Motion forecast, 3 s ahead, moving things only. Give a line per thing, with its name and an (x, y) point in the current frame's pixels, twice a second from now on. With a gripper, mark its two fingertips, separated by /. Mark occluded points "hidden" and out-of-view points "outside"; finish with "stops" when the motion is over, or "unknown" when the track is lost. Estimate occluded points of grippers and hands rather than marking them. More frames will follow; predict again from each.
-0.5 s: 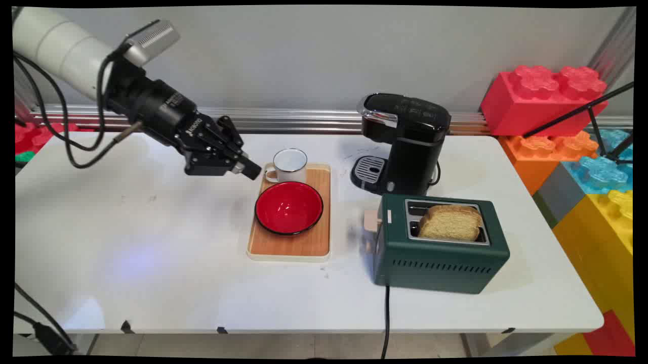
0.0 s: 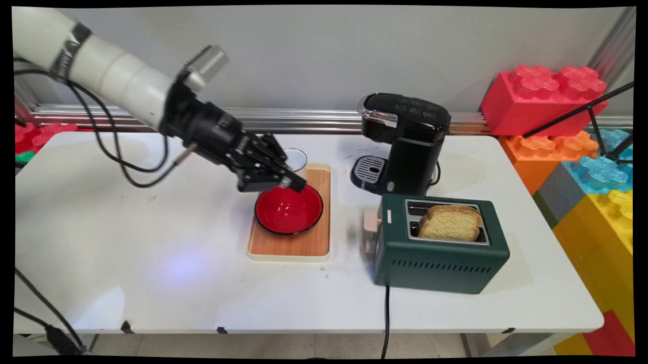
black robot gripper: (305, 183)/(301, 190) (332, 193)/(328, 200) (359, 203)/(356, 210) (369, 209)/(366, 216) (372, 214)/(369, 221) (372, 218)/(369, 225) (372, 222)/(369, 229)

